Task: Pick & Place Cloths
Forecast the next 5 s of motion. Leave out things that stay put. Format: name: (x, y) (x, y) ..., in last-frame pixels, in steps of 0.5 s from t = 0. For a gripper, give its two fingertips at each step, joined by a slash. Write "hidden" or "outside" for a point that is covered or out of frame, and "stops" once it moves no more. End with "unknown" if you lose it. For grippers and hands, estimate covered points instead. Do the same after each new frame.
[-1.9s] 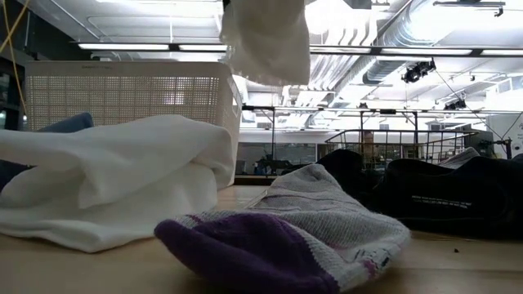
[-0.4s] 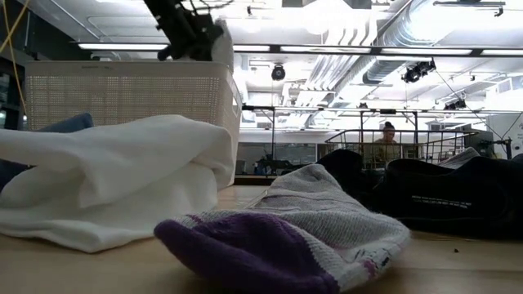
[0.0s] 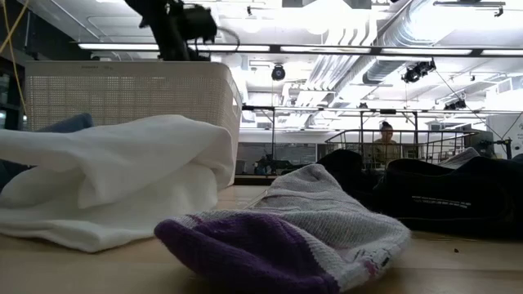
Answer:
robot's left gripper: (191, 106)/(199, 106) (169, 133)/(177, 133) (165, 152)/(174, 152) (164, 156)/(172, 156) (156, 143)/(179, 142) (157, 118)/(178, 113) (168, 90)/(189, 80) (190, 54)/(207, 35) (203, 13)/outside outside outside
robot's right gripper: outside outside outside outside outside outside outside outside/(356, 9) (398, 48)/(410, 58) (448, 95)/(466, 100) (451, 130)/(473, 136)

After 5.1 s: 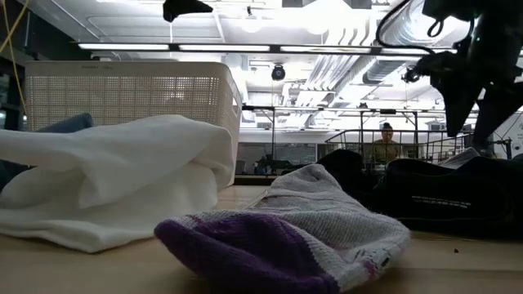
gray sock with pink stripes: (467, 163) (467, 163) hidden hidden (423, 136) (368, 90) (309, 43) (297, 24) (290, 16) (275, 14) (259, 13)
robot's left gripper: outside (210, 3)/outside (210, 4)/outside (210, 4)/outside (210, 4)/outside (213, 10)/outside outside outside outside outside outside
robot's right gripper: (453, 136)/(476, 142) (443, 160)/(484, 171) (450, 174)/(477, 183) (451, 177)/(456, 179) (417, 143)/(417, 143) (364, 46)/(364, 46) outside outside outside outside outside

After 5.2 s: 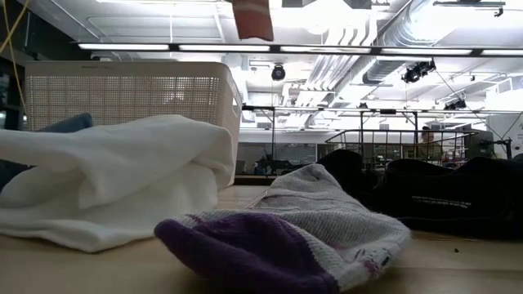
gray sock with pink stripes: (253, 13) (252, 14) (249, 14) (210, 16) (87, 7) hidden hidden hidden hidden hidden hidden

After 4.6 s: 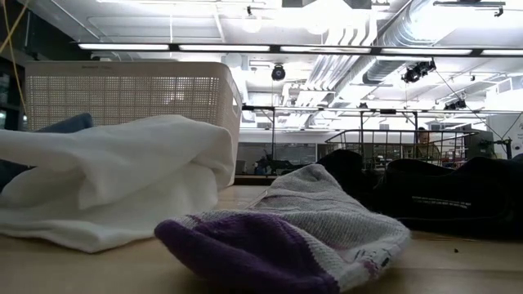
robot's left gripper: outside outside outside outside outside outside outside outside/(8, 28) outside outside outside

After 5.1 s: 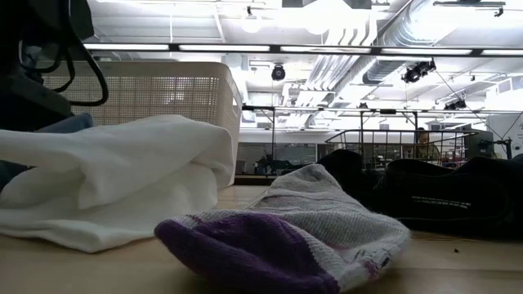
dark blue underwear: (39, 150) (31, 140) (103, 80) (176, 20) (218, 24) (260, 27) (278, 25) (284, 18) (279, 7) (284, 5) (295, 7)

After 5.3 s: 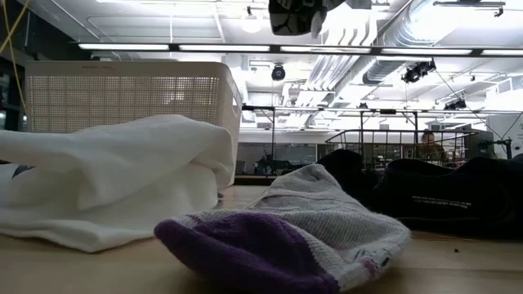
dark blue underwear: (302, 8) (324, 24) (354, 57) (372, 82) (378, 107) (382, 132) (384, 151) (384, 156) (384, 161) (384, 165) (384, 166)
robot's left gripper: outside outside outside (184, 2)/outside outside outside outside outside outside outside outside
robot's right gripper: outside outside (331, 56)/(332, 57) (352, 82)/(354, 83) (364, 110)/(365, 109) (370, 134)/(370, 133) (377, 163)/(378, 162) (380, 164)/(384, 161) (376, 158)/(390, 154) (379, 126)/(398, 125) (370, 94)/(392, 103)

